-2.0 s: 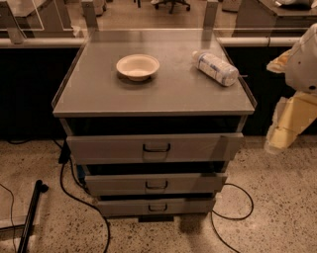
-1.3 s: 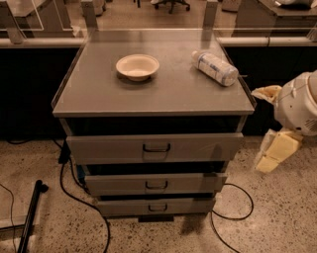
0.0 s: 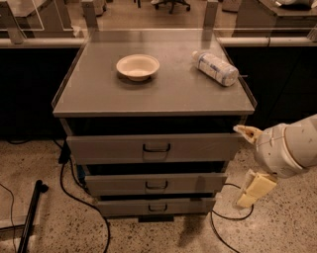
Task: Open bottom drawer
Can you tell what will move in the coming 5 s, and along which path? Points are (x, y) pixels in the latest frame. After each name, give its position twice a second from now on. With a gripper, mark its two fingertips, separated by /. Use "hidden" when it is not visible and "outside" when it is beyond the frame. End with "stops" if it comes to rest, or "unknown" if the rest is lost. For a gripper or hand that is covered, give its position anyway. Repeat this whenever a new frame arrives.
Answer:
robot gripper with yellow fingers: (234, 128)/(240, 206) (228, 147)/(230, 218) (220, 159)/(221, 226) (212, 166)/(214, 230) (207, 171)/(211, 232) (200, 176)/(204, 235) (191, 186)/(195, 238) (188, 193)/(192, 241) (190, 191)/(191, 240) (193, 189)/(193, 238) (193, 191)/(192, 240)

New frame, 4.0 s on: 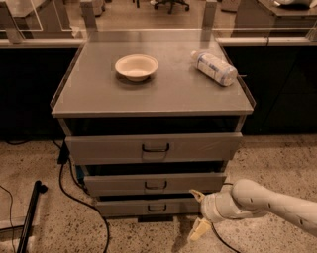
robot gripper with yellow fingers: (190, 191)/(191, 240) (193, 189)/(193, 238) (193, 191)/(192, 240) (192, 196)/(192, 244) (193, 201)/(193, 246) (193, 201)/(192, 243) (190, 197)/(189, 239) (188, 194)/(185, 233) (189, 194)/(184, 231) (189, 194)/(183, 230) (189, 194)/(182, 228)

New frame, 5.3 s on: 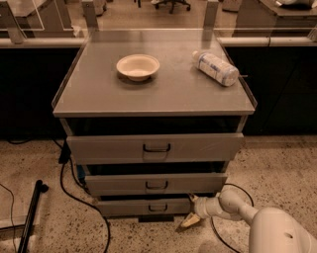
gray bottom drawer with black handle: (156, 207) (156, 208) (156, 210) (156, 213) (157, 215) (157, 214) (157, 214) (157, 214) (157, 216) (157, 222) (157, 221)
robot gripper with yellow fingers: (190, 195)/(182, 226) (185, 197)/(182, 214) (184, 202)/(182, 213) (184, 207)/(183, 216) (185, 211)/(184, 220) (185, 210)/(184, 218) (184, 210)/(184, 218) (185, 209)/(185, 218) (187, 213)/(187, 221) (191, 226)/(190, 234) (190, 223)/(189, 232)

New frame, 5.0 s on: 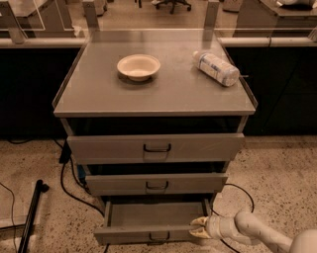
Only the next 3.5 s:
gray bottom drawer with black handle: (157, 221) (157, 221) (157, 221) (157, 222) (157, 225) (157, 228) stops
robot gripper with yellow fingers: (190, 223)/(189, 232) (191, 221)/(189, 233) (191, 219)/(189, 234) (192, 219)/(190, 236) (194, 227)/(193, 240) (197, 234)/(196, 244) (198, 238)/(197, 246) (198, 238)/(197, 246)

